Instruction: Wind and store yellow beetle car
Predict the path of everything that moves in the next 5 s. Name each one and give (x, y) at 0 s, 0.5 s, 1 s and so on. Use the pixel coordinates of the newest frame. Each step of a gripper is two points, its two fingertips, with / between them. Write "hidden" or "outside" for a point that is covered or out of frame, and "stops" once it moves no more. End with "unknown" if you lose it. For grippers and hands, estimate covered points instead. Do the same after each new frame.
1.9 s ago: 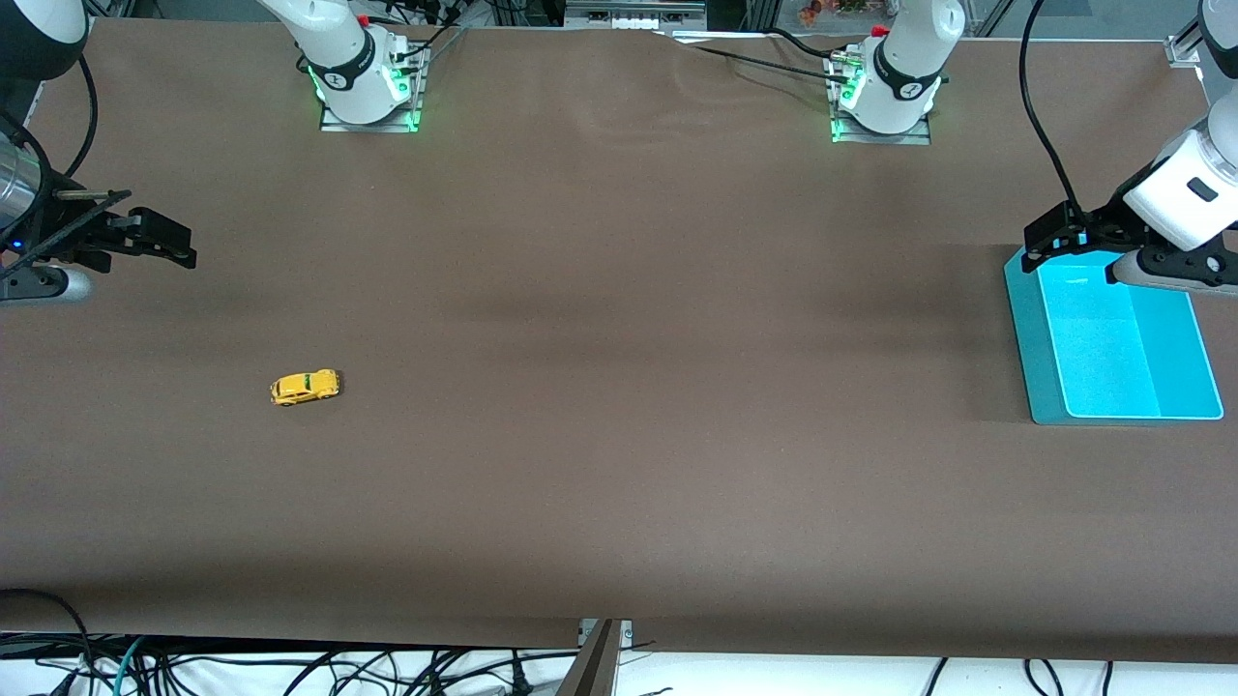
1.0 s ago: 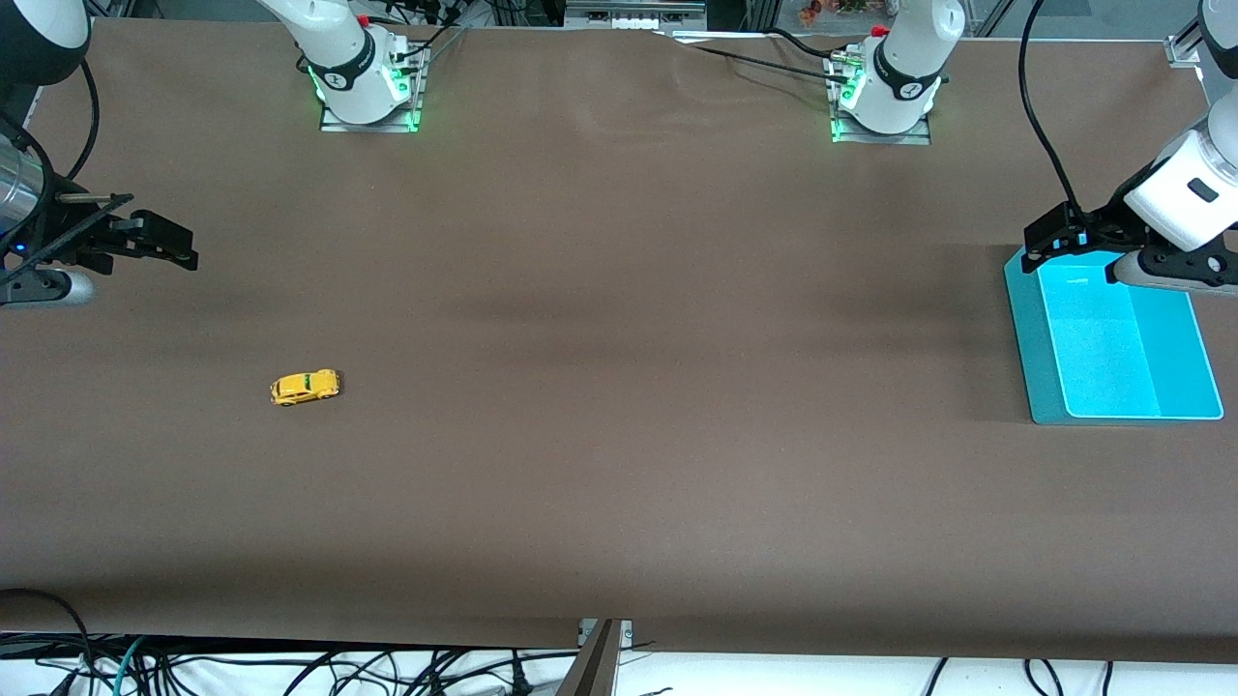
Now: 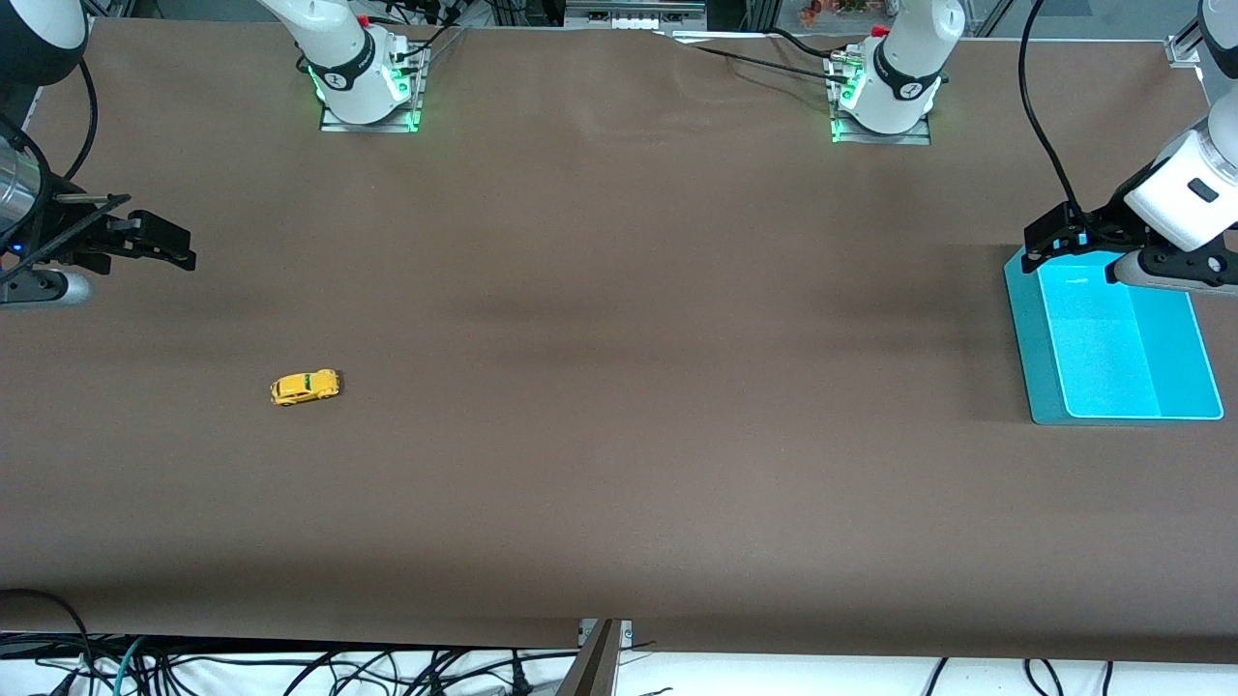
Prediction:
robot's right gripper: (111, 266)/(188, 262) (111, 266)/(188, 262) (111, 266)/(189, 263) (136, 276)/(211, 270) (172, 316)/(237, 288) (213, 376)/(247, 322) (244, 395)/(254, 340) (273, 404)/(273, 353) (281, 407)/(276, 359) (286, 405)/(280, 358) (294, 402)/(287, 356)

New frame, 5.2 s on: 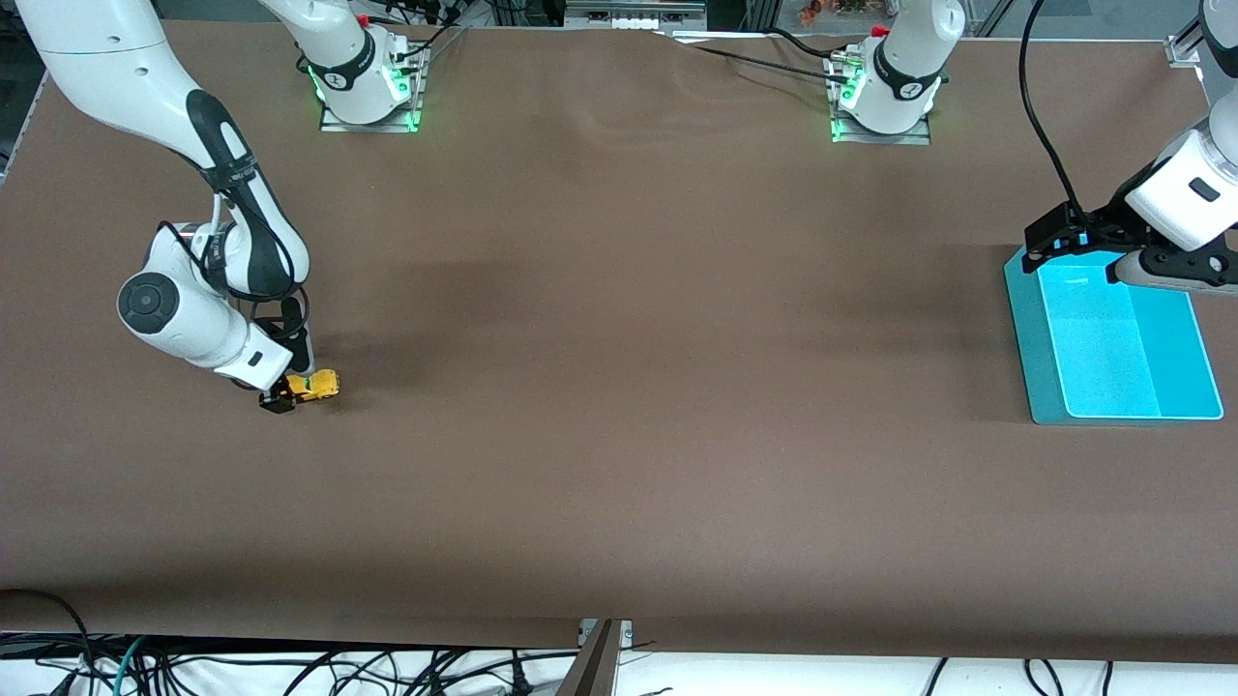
yellow beetle toy car: (306, 387) (307, 381) (313, 383) (334, 383) (323, 383) (298, 383) (272, 380) (253, 379) (247, 380) (269, 378) (411, 364)
robot's right gripper: (296, 400)/(290, 360) (299, 394)/(295, 370) (301, 394)/(301, 371) (326, 393)/(325, 370) (312, 394)/(312, 371) (286, 394)/(287, 371) (261, 393)/(262, 370) (237, 389)/(239, 366) (220, 389)/(222, 366) (210, 413)/(215, 371) (159, 425)/(178, 369)

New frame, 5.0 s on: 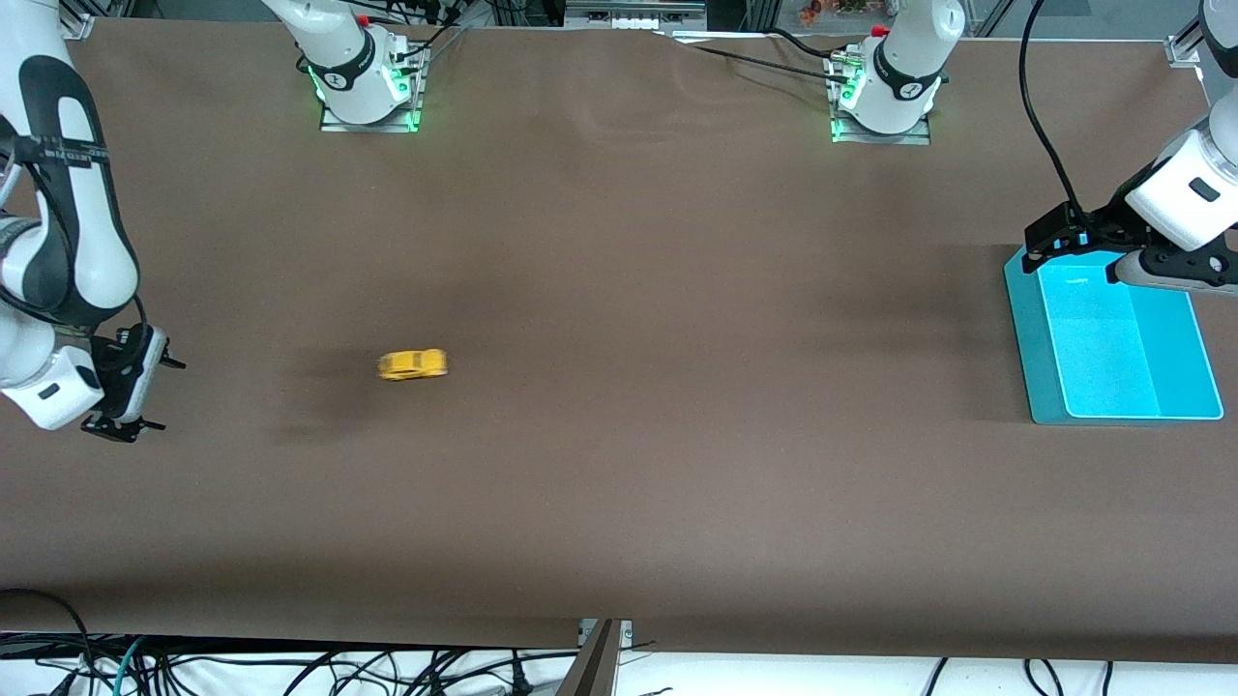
yellow beetle toy car: (412, 363) (603, 347) (706, 337) (739, 334) stops
robot's left gripper: (1028, 265)/(1105, 274) (1028, 265)/(1105, 274) (1027, 265)/(1104, 274) (1023, 265)/(1100, 278) (1011, 262)/(1088, 276) (889, 261)/(959, 277) (793, 295)/(854, 316) (745, 277)/(789, 313) (738, 289)/(754, 338) (729, 287)/(739, 335) (733, 294)/(742, 342)
robot's right gripper: (158, 425)/(178, 369) (114, 383)/(158, 330) (124, 333)/(187, 298) (165, 317)/(235, 295) (88, 296)/(172, 277) (77, 284)/(163, 267) (77, 256)/(162, 246) (92, 254)/(175, 243) (90, 252)/(172, 244) stops

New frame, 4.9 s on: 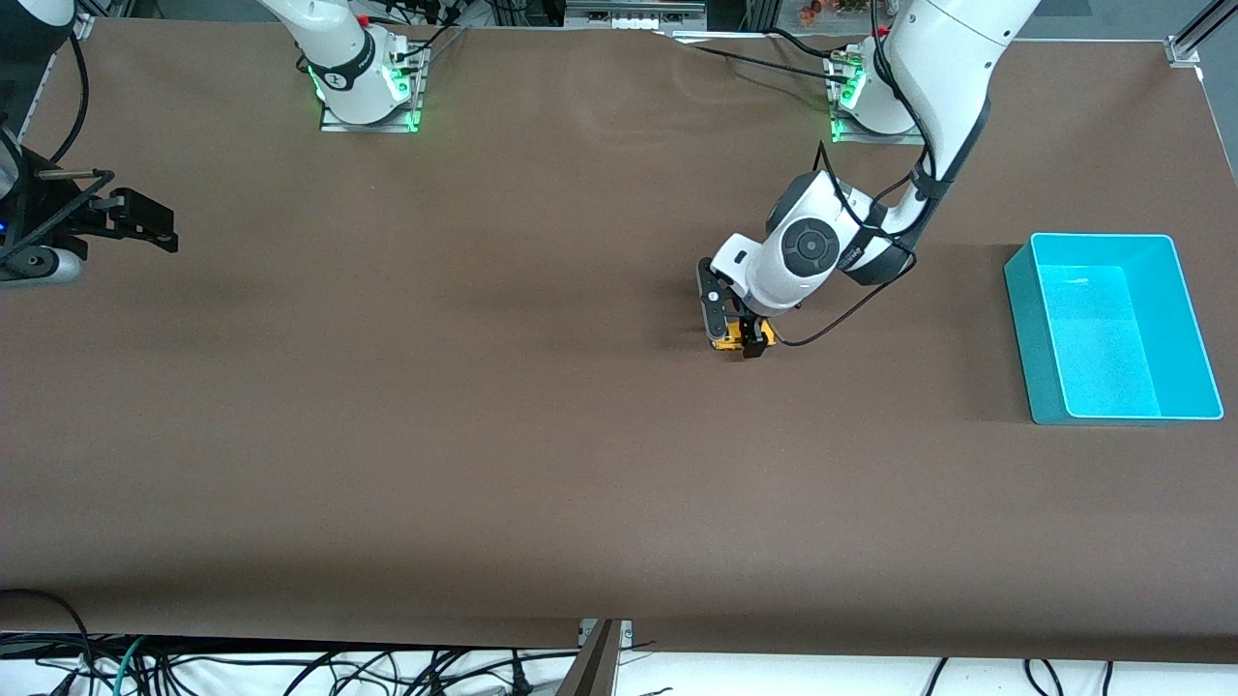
yellow beetle toy car: (743, 334) (745, 335) (748, 336) (808, 335) (889, 327) (1042, 296) (1087, 275) (1071, 285) stops
robot's left gripper: (731, 292)/(740, 340) (735, 296)/(744, 344) (740, 305)/(750, 349) (776, 336)/(781, 356) (904, 312)/(909, 334) (1059, 286)/(1061, 308) (1107, 267)/(1105, 288) (1080, 276)/(1077, 296) (1082, 271)/(1077, 312) (1115, 302)/(1121, 355) (1073, 281)/(1104, 338)

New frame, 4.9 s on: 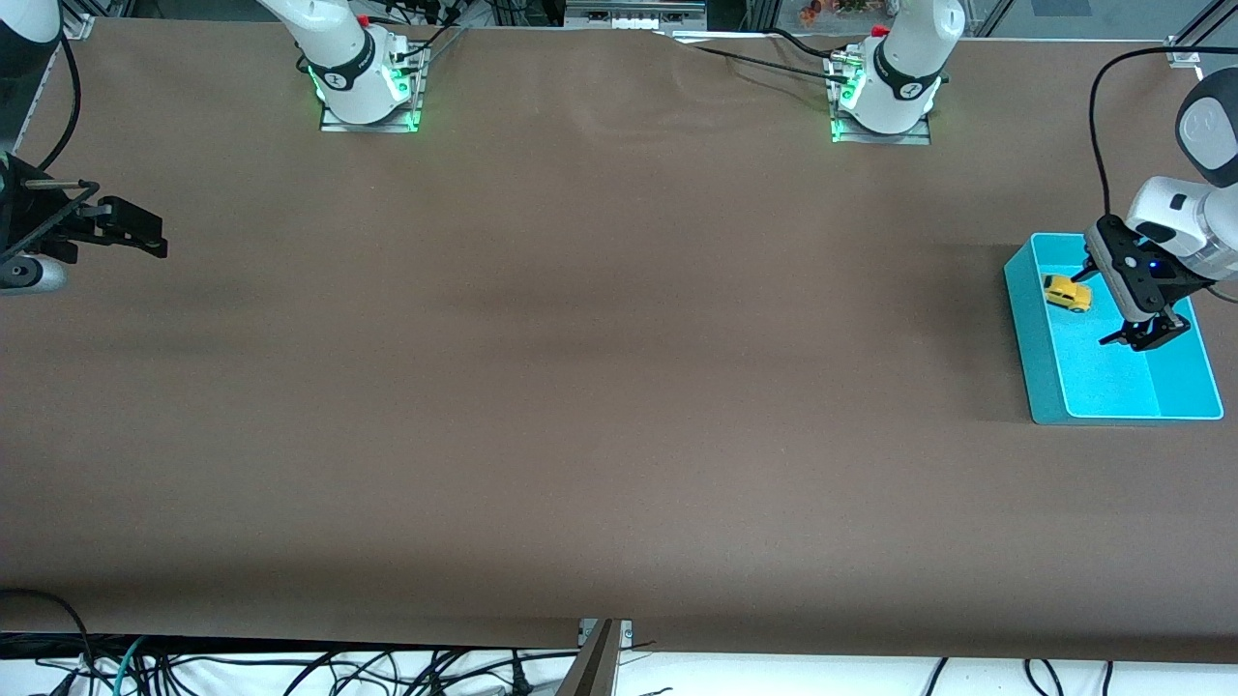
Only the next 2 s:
robot's left gripper: (1080, 284)/(1107, 340) (1045, 258)/(1096, 306) (1026, 233)/(1093, 259) (1019, 248)/(1092, 265) (1023, 260)/(1097, 271)

